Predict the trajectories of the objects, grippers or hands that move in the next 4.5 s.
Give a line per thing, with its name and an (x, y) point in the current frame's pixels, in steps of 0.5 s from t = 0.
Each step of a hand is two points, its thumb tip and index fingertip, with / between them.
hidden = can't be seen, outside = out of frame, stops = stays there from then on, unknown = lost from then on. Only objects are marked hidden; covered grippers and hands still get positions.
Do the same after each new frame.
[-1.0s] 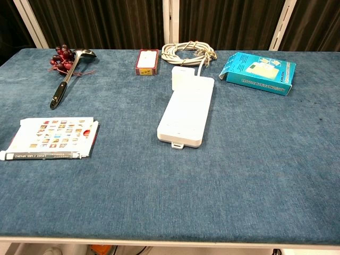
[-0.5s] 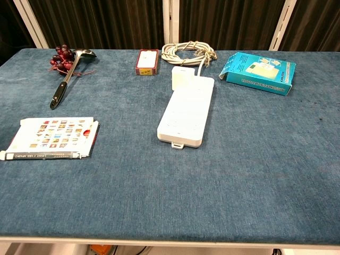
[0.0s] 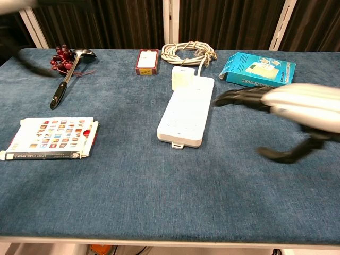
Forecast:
white charger plug: (183, 79) (183, 79) (183, 79) (183, 79) (181, 78) (181, 78) (179, 76) (176, 70) (162, 61) (152, 82)
left robot hand: (55, 75)/(89, 8) (151, 82)/(188, 46) (180, 89)/(207, 70) (183, 91)/(203, 80) (182, 87)/(192, 81) (184, 86)/(192, 79) (183, 82)/(192, 75) (180, 76)/(189, 69) (162, 66)/(175, 52) (137, 80)/(165, 42)
right robot hand: (258, 150)/(214, 104) (216, 156)/(181, 117) (208, 158)/(176, 121) (205, 157)/(174, 121) (203, 157)/(172, 121) (203, 158)/(172, 122) (203, 158)/(172, 121) (202, 158)/(172, 121) (209, 152)/(177, 113) (231, 127)/(196, 80)

